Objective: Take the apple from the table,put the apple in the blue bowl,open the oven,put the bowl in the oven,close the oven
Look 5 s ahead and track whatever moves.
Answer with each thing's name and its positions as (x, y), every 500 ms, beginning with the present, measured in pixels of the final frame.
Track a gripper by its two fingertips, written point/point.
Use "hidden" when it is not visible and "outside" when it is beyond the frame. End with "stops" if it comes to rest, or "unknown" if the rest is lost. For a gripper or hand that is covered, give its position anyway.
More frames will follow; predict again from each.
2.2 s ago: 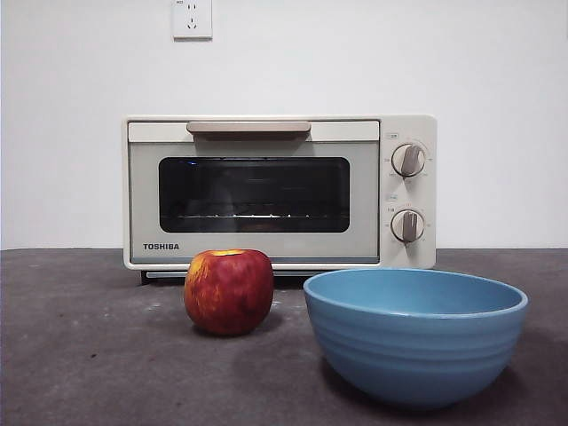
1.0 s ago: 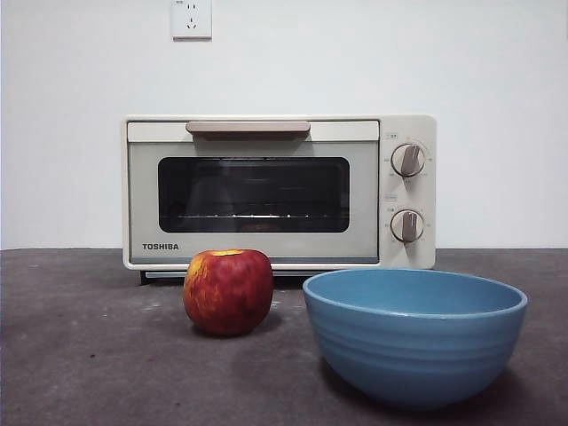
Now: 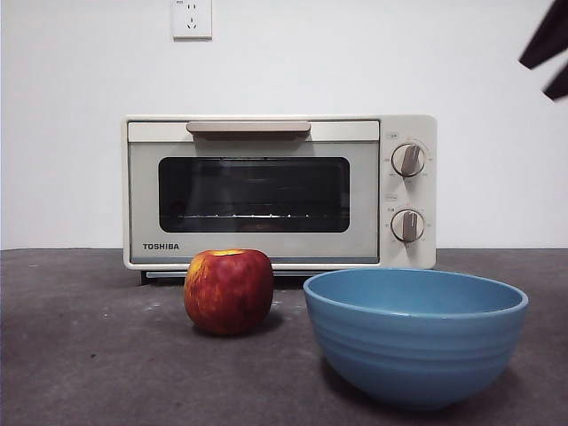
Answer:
red apple: (228, 292) (228, 292) (228, 292) (228, 292) (228, 292) (252, 206) (337, 160) (398, 263) (407, 323) stops
right gripper: (524, 65)/(548, 96) (437, 71)/(503, 140) (234, 131)/(319, 174) (178, 244)/(267, 253) (182, 302)/(270, 290) (208, 209)/(291, 208) (290, 164)/(384, 157) (343, 261)/(430, 243) (338, 242)/(413, 238) (432, 181)/(483, 189) (541, 171)/(566, 181)

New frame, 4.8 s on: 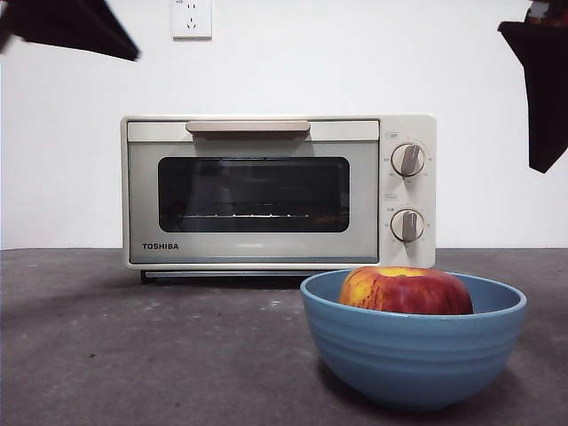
red apple: (406, 324) (406, 324) (406, 324) (406, 324) (406, 324) (406, 324) (406, 324) (406, 324) (399, 314) (350, 245) (285, 158)
blue bowl: (414, 338) (414, 338) (414, 338) (414, 338) (414, 338) (414, 338) (414, 338) (414, 338) (407, 329) (357, 261) (290, 169)
oven door with glass window: (254, 192) (254, 192) (254, 192) (253, 191) (247, 202) (240, 234) (236, 274) (235, 282) stops
left gripper: (138, 53)/(135, 59) (197, 85)/(194, 90) (219, 117)/(214, 121) (237, 119)/(232, 124) (248, 151)/(242, 156) (222, 155)/(215, 161) (181, 66)/(174, 72) (61, 82)/(51, 89) (14, 61)/(4, 69) stops
right gripper: (540, 170)/(566, 180) (542, 172)/(566, 182) (538, 170)/(566, 180) (538, 170)/(566, 180) (536, 170)/(566, 180) (519, 189)/(565, 200) (483, 235)/(559, 245) (452, 282)/(500, 286) (466, 301)/(482, 296) (425, 237)/(440, 234) (346, 162)/(353, 166)

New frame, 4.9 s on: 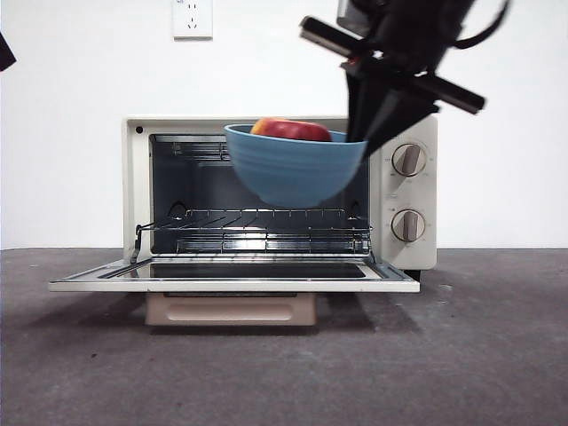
red apple: (289, 154) (266, 174) (281, 182) (281, 188) (281, 188) (281, 188) (281, 188) (282, 186) (285, 174) (284, 184) (283, 185)
blue bowl: (296, 165) (270, 183) (285, 190) (285, 197) (285, 197) (285, 197) (285, 197) (285, 195) (289, 182) (288, 187) (286, 190)
oven door with glass window: (235, 282) (235, 282) (235, 282) (235, 282) (235, 282) (235, 282) (235, 282) (236, 275) (245, 223) (254, 192) (256, 192)
left gripper: (14, 61)/(4, 69) (20, 59)/(9, 68) (23, 58)/(11, 67) (23, 58)/(11, 67) (26, 56)/(13, 64) (42, 127)/(35, 134) (60, 244)/(54, 251) (94, 291)/(88, 297) (124, 251)/(120, 257) (138, 191)/(135, 197) (135, 169)/(132, 176)
right gripper: (352, 157)/(360, 162) (319, 180)/(324, 184) (331, 184)/(335, 190) (323, 183)/(340, 191) (328, 151)/(349, 158) (367, 48)/(391, 54) outside outside outside outside outside

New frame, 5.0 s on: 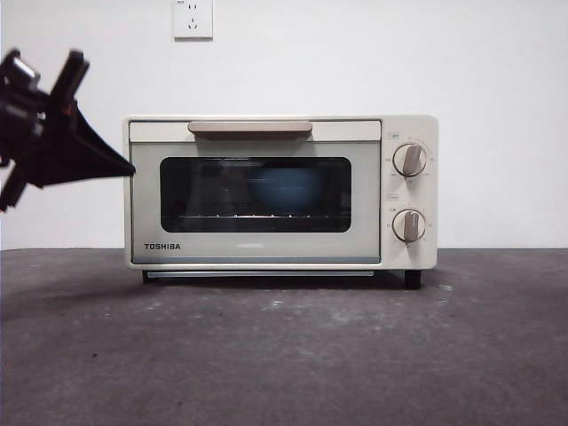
left gripper: (135, 169)/(131, 175) (91, 129)/(87, 135) (67, 89)/(63, 97) (62, 81)/(58, 90) (64, 78)/(58, 87) (56, 61)/(51, 70) (14, 27)/(10, 35) outside outside outside outside
right gripper: outside (432, 1)/(454, 7) (400, 33)/(424, 43) (401, 43)/(412, 50) (412, 37)/(419, 43) stops

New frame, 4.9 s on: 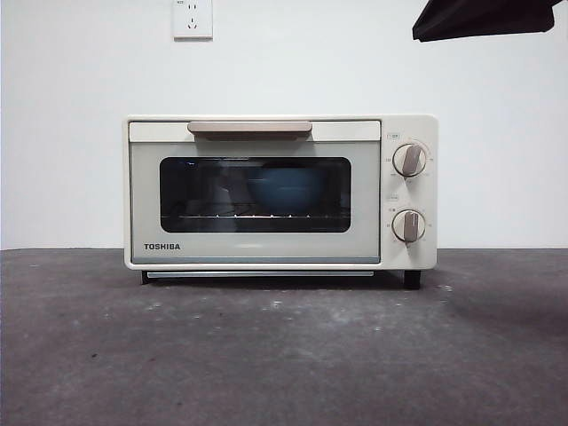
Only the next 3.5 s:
right gripper: (414, 35)/(421, 41) (414, 35)/(421, 41) (449, 20)/(456, 26) outside outside outside outside outside

